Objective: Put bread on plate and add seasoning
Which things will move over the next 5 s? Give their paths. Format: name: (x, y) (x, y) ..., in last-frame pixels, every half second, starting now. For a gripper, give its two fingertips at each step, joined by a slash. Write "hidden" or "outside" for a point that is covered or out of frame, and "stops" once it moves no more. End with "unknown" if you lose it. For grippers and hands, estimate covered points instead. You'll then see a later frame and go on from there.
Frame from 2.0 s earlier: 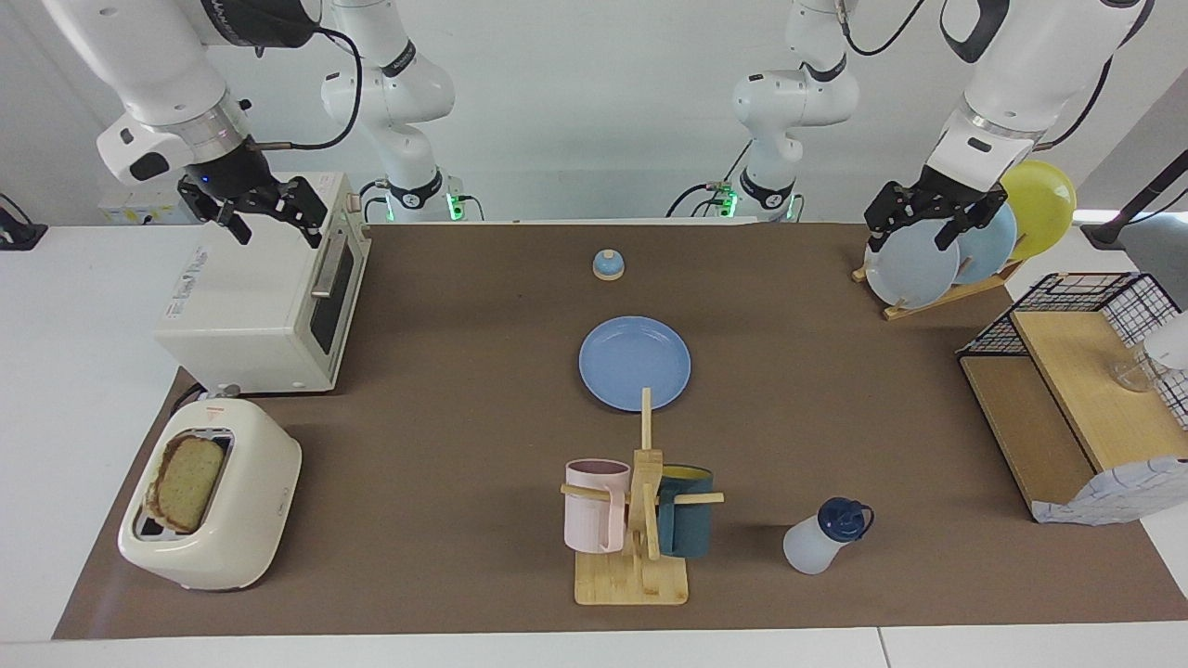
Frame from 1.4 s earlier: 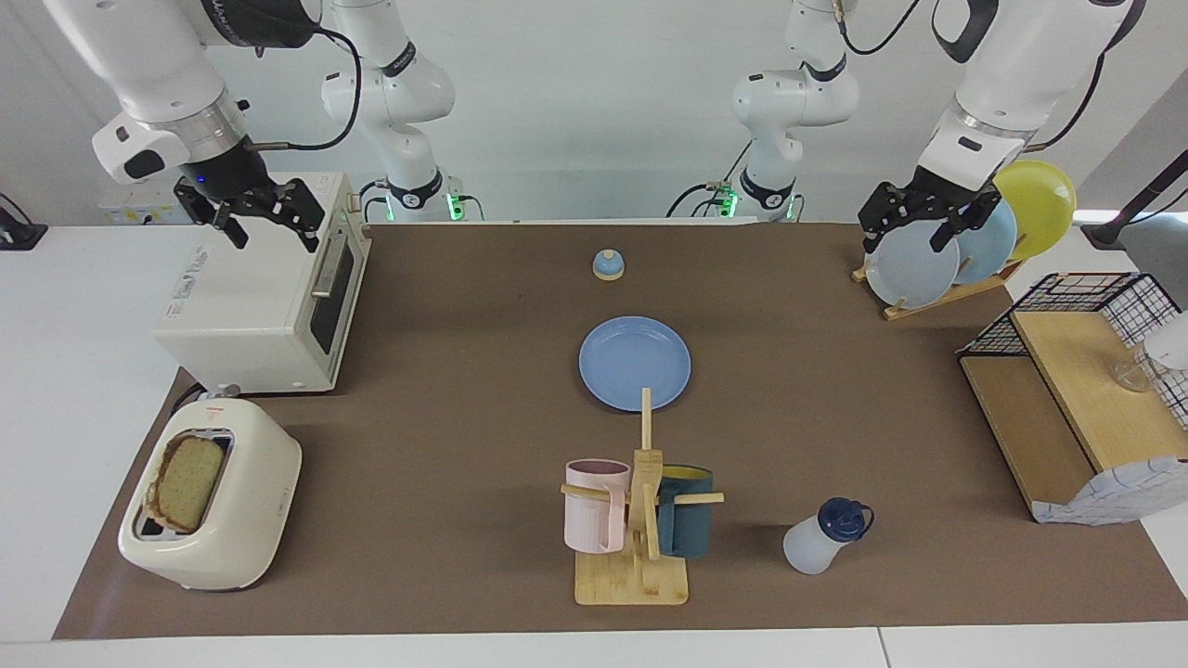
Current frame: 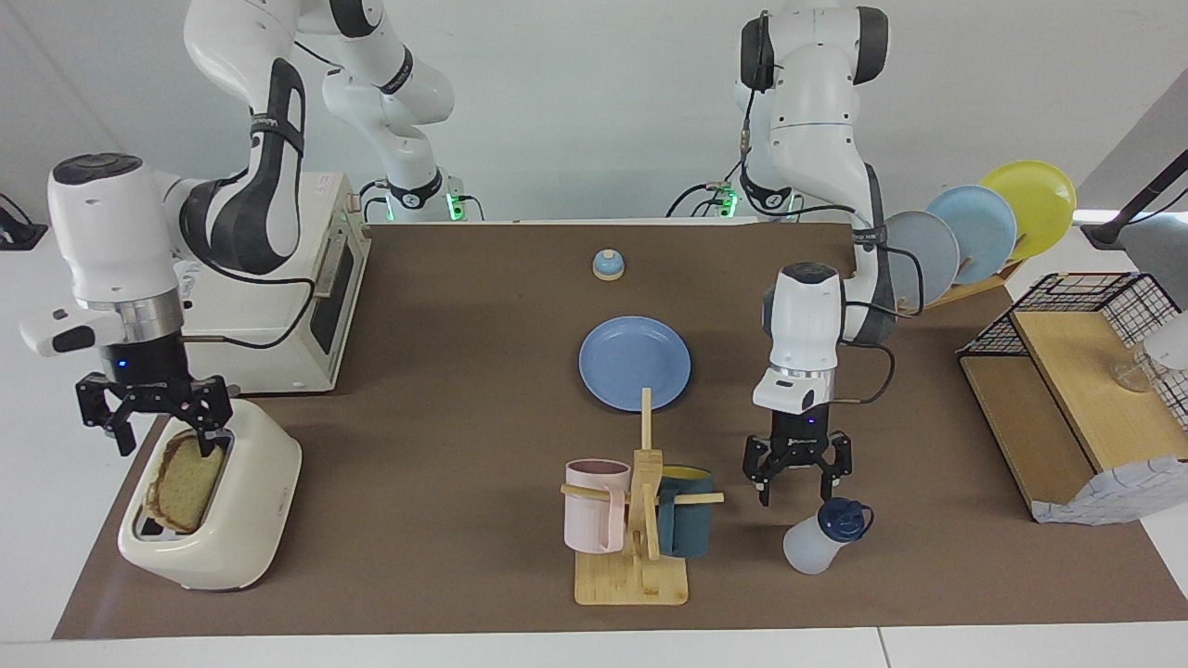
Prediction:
slice of bread: (186, 482) (182, 486) (245, 403) (494, 347) (624, 362) (646, 364) (639, 361) (634, 357) (618, 366) stops
seasoning bottle with blue cap: (822, 536) (822, 536) (826, 536) (826, 538) (834, 542) (854, 535) (881, 482) (869, 364) (798, 276) (758, 259) (753, 256)
robot's left gripper: (769, 502)/(825, 498) (787, 527)/(845, 521) (808, 535)/(865, 526) (799, 553)/(855, 543) (816, 563)/(849, 557) (825, 561)/(854, 556) (867, 499)/(903, 504) (853, 364)/(884, 381) (789, 276)/(806, 295) (752, 262)/(764, 281) (742, 260)/(754, 279)
robot's right gripper: (131, 453)/(206, 454) (151, 472)/(175, 473) (219, 370)/(226, 369) (482, 322)/(488, 321) (629, 342)/(633, 341) (646, 346)/(649, 345) (630, 343)/(634, 342) (602, 344)/(621, 342) (569, 349)/(621, 344) (568, 335)/(624, 328) (629, 270)/(684, 254)

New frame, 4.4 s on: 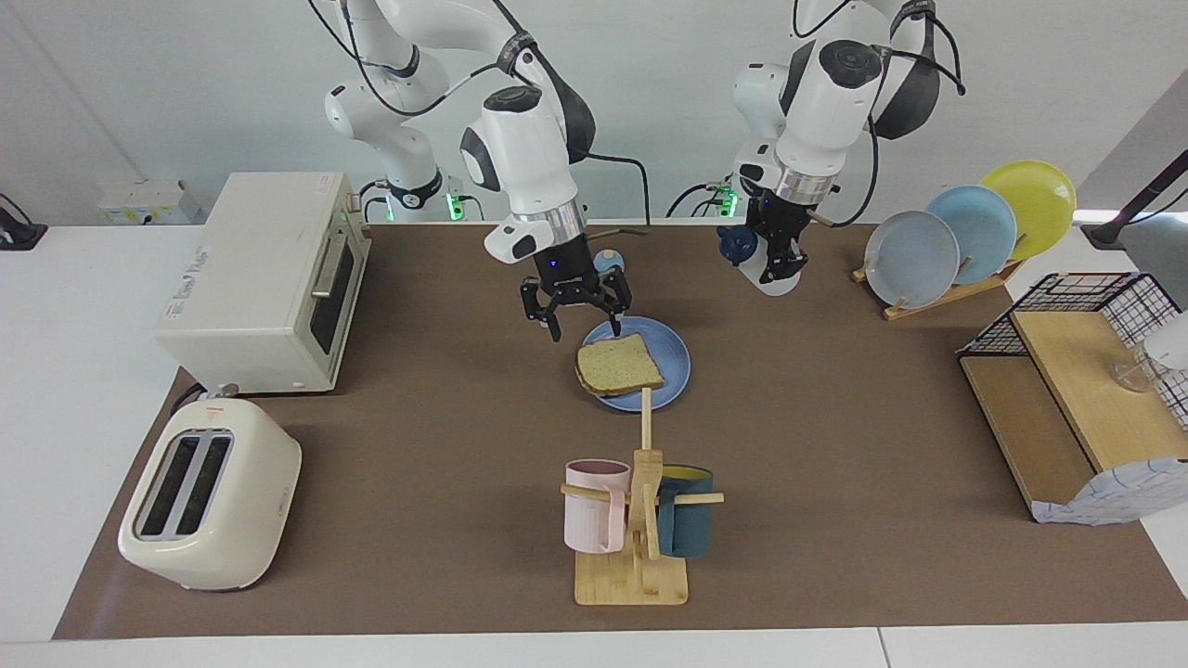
robot's right gripper: (561, 340)/(617, 335) (607, 292)/(664, 278) (688, 211)/(729, 195) (698, 229)/(731, 218) (707, 227)/(725, 221) (713, 225)/(719, 223) (715, 224)/(716, 223) (709, 235)/(727, 229) (715, 236)/(719, 235) (725, 235)/(727, 234) (724, 241)/(724, 241)

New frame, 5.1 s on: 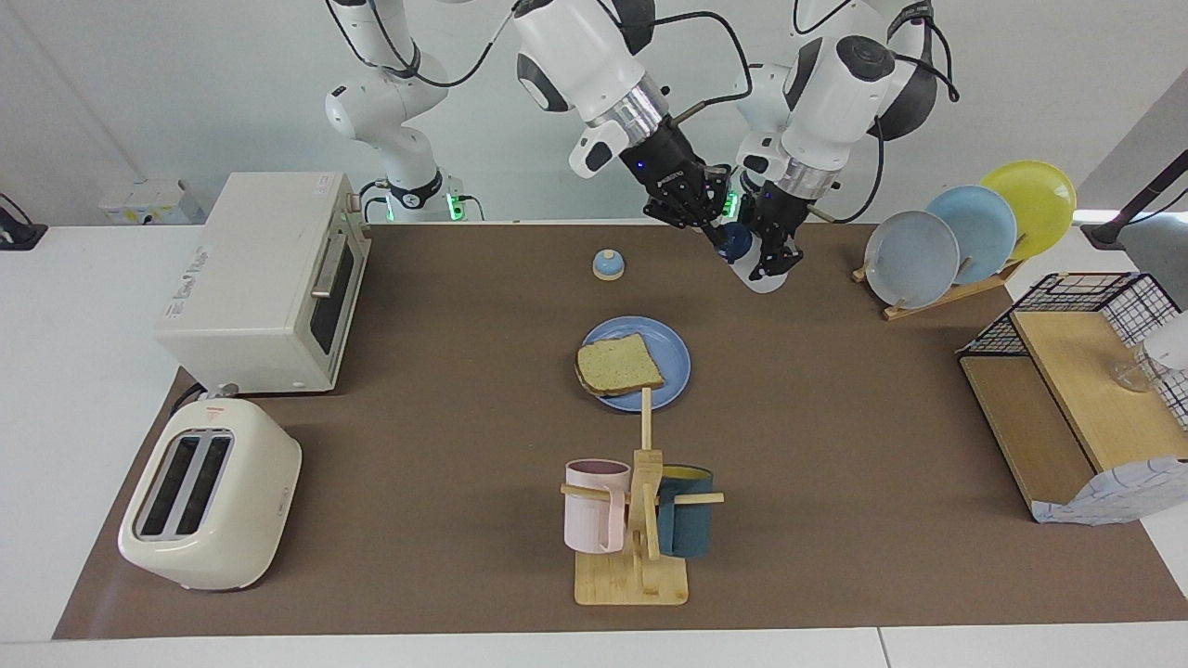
robot's left gripper: (742, 260)/(755, 279) (740, 260)/(753, 279) (740, 260)/(753, 279) (740, 260)/(753, 279) (740, 260)/(753, 279) (742, 260)/(755, 279) (743, 260)/(756, 279) (737, 255)/(748, 275) (738, 255)/(750, 275) (758, 259)/(773, 276) (771, 261)/(785, 276)
robot's right gripper: (722, 242)/(722, 242) (715, 243)/(721, 241) (699, 244)/(725, 233) (709, 234)/(732, 224) (713, 235)/(720, 232) (717, 234)/(724, 232) (718, 236)/(725, 234) (718, 244)/(727, 241) (575, 300)/(622, 290) (331, 299)/(393, 301) (240, 255)/(307, 261)

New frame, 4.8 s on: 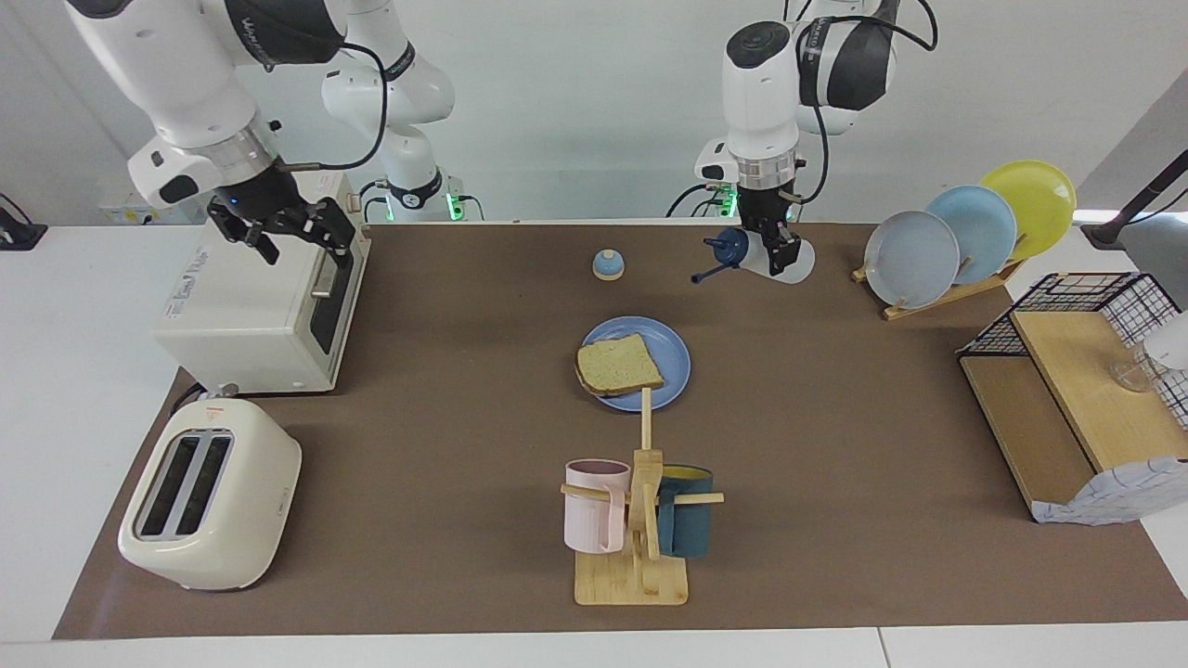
seasoning bottle with blue cap: (765, 254) (758, 277) (747, 296) (737, 314) (728, 322) (703, 317) (713, 326) (687, 313) (689, 316) (688, 319) (700, 329)
robot's left gripper: (763, 258)/(778, 274) (765, 278)/(778, 293) (747, 308)/(754, 324) (748, 314)/(755, 330) (746, 324)/(748, 340) (714, 317)/(712, 333) (734, 327)/(733, 342) (710, 320)/(706, 334) (713, 320)/(709, 335) (743, 340)/(742, 356) (712, 324)/(714, 338)
robot's right gripper: (273, 259)/(339, 264) (240, 251)/(307, 256) (225, 246)/(292, 251) stops

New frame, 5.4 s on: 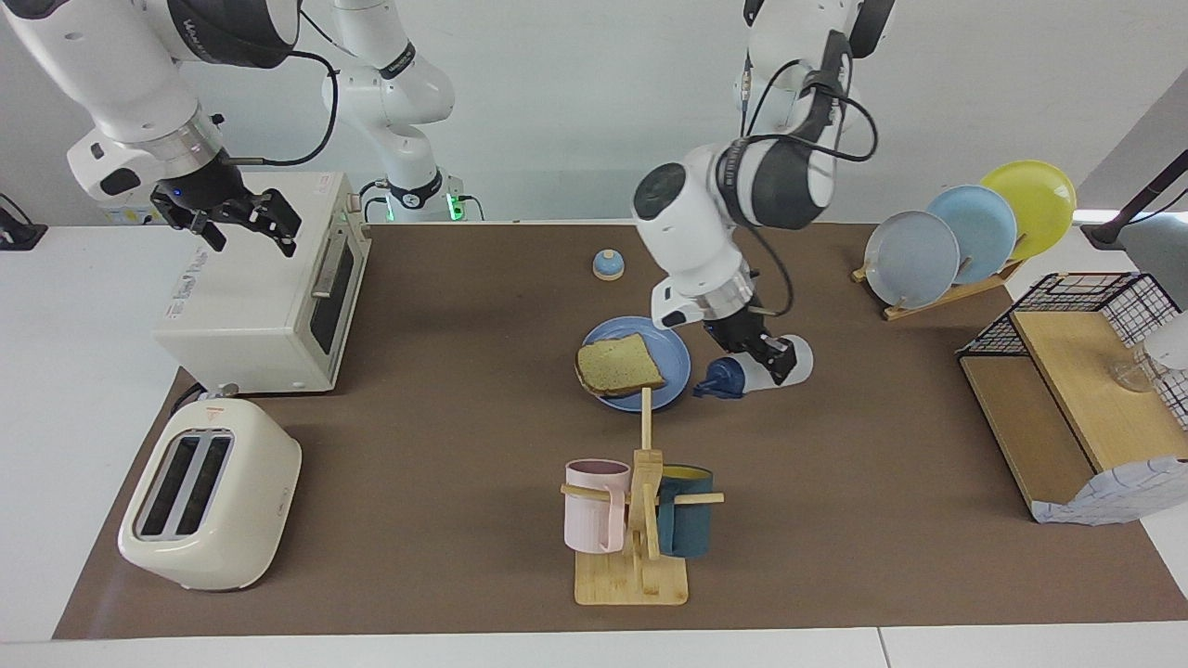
seasoning bottle with blue cap: (761, 367) (797, 448) (802, 490) (799, 509) (788, 511) (784, 509) (787, 509) (792, 511) stops
robot's left gripper: (759, 371)/(783, 381) (783, 460)/(815, 466) (782, 509)/(811, 514) (777, 532)/(807, 537) (768, 528)/(798, 535) (768, 525)/(795, 531) (754, 511)/(811, 524) (776, 504)/(833, 514) (795, 444)/(855, 453) (842, 345)/(908, 349) (916, 244)/(983, 241)

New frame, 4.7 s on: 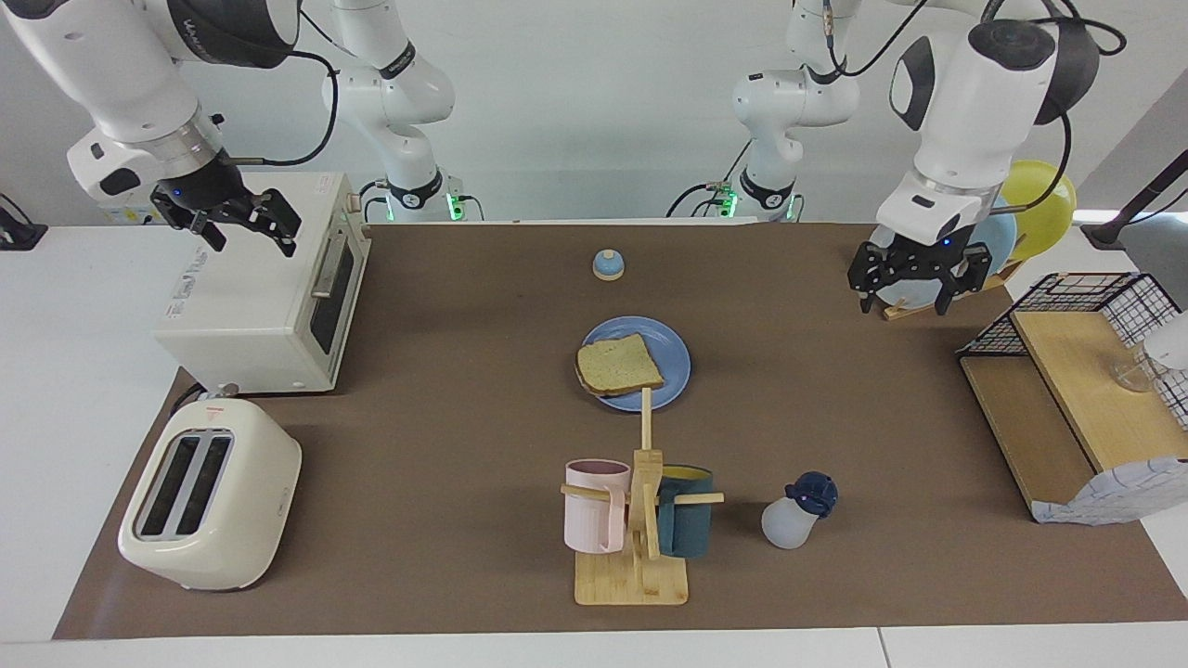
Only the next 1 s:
robot's left gripper: (869, 309)/(938, 310) (943, 224)/(1007, 223) (915, 254)/(977, 259)

